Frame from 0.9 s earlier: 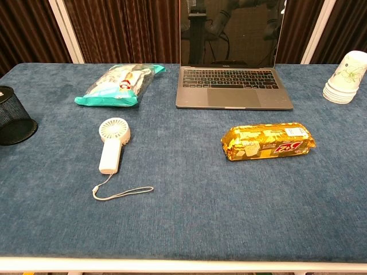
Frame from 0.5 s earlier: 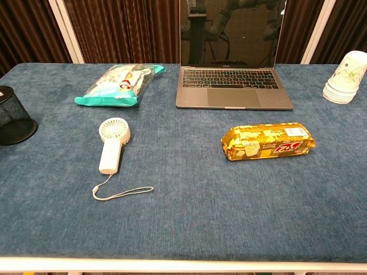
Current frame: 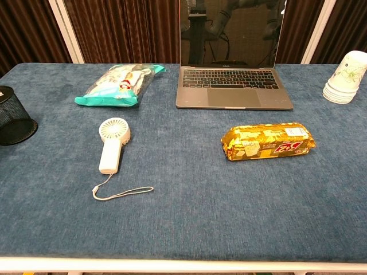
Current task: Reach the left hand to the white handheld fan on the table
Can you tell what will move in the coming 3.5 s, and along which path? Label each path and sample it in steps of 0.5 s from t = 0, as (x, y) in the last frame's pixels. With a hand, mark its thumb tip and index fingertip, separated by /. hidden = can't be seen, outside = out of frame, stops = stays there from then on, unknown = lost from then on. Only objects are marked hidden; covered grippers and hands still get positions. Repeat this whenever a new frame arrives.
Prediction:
left robot hand: outside (0, 137)/(19, 107) (9, 157)/(63, 122) (34, 171)/(99, 137) (54, 171)/(110, 141) (57, 171)/(110, 142) (57, 172)/(111, 143) (53, 167)/(107, 137)

